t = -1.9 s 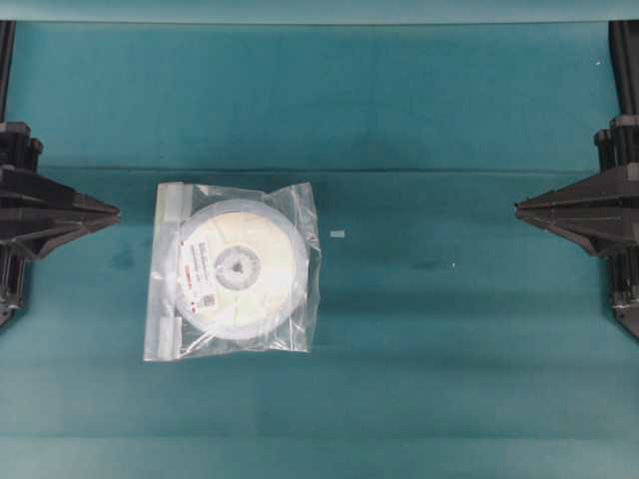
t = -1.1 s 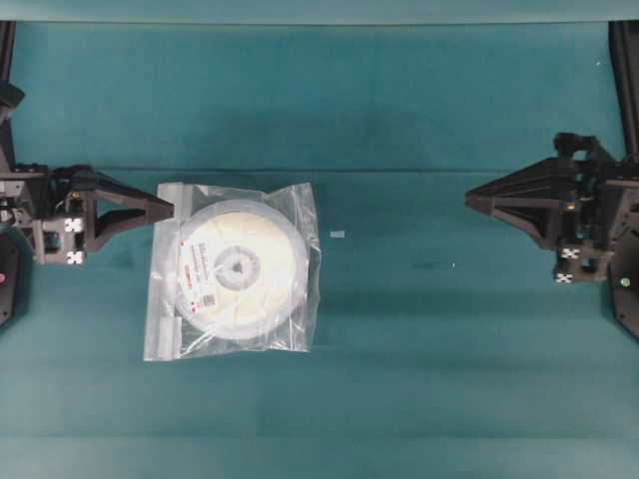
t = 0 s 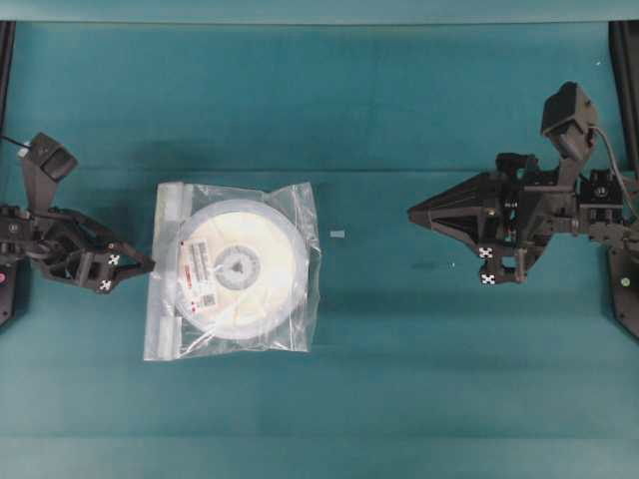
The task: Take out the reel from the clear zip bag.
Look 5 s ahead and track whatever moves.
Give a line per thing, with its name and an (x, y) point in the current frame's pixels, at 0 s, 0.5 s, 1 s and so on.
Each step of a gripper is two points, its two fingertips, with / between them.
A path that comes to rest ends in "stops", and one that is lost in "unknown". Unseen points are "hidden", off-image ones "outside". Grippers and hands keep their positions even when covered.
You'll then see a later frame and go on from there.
robot's left gripper: (133, 240)/(158, 266) (153, 242)/(176, 266) (175, 251)/(176, 252) stops
robot's right gripper: (417, 211)/(418, 209) (417, 212)/(417, 209) (420, 220)/(421, 218) (406, 239)/(412, 230) (336, 257)/(367, 228) (298, 264)/(330, 236) (285, 269)/(318, 240) (288, 273)/(321, 244) (281, 275)/(314, 246) (274, 277)/(307, 248) (256, 275)/(289, 248)

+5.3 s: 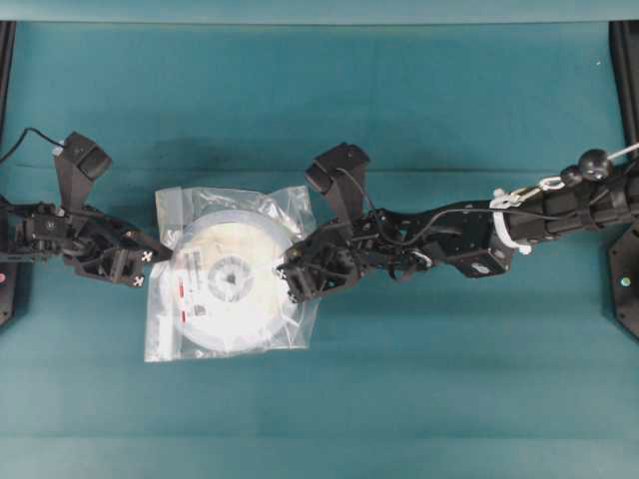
white component reel: (231, 280) (235, 281) (256, 278) (277, 275) (299, 272) (324, 270) (345, 270) (364, 272) (386, 274) (407, 273) (416, 271)
robot's right gripper: (267, 270)/(292, 253) (293, 265)/(299, 261) (320, 264)/(325, 261) (336, 264)/(341, 261) (361, 264)/(366, 262) (391, 265)/(396, 263) (411, 267)/(413, 266) (427, 268)/(429, 267) (451, 270)/(453, 269) (475, 265)/(478, 264) (481, 266)/(484, 265)

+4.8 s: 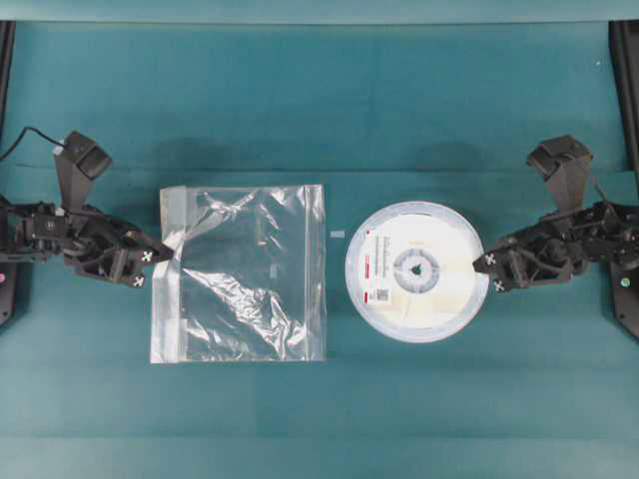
robot's left gripper: (173, 251)/(173, 251) (173, 251)/(173, 251) (175, 250)/(175, 250) (176, 249)/(176, 249) (159, 235)/(187, 262) (157, 224)/(181, 260) (148, 211)/(167, 252) (145, 196)/(155, 250) (131, 181)/(135, 244) (122, 174)/(124, 241) (121, 173)/(123, 240)
robot's right gripper: (482, 266)/(484, 265) (480, 265)/(483, 264) (449, 268)/(487, 254) (449, 268)/(485, 254) (451, 268)/(486, 253) (462, 273)/(498, 254) (472, 244)/(497, 213) (507, 255)/(513, 192) (511, 264)/(510, 192) (533, 256)/(530, 180) (535, 257)/(532, 182)

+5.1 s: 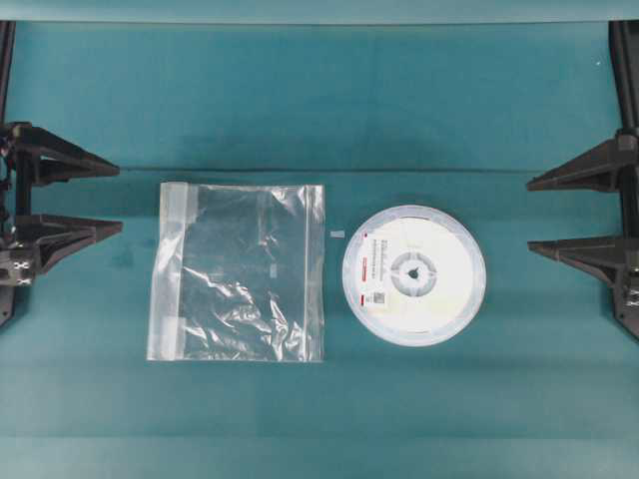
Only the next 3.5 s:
robot's left gripper: (120, 173)/(123, 240) (107, 166)/(108, 237) (103, 163)/(103, 234) (100, 163)/(100, 233) (101, 172)/(98, 242) stops
robot's right gripper: (535, 258)/(532, 182) (538, 259)/(536, 178) (551, 255)/(548, 173) stops

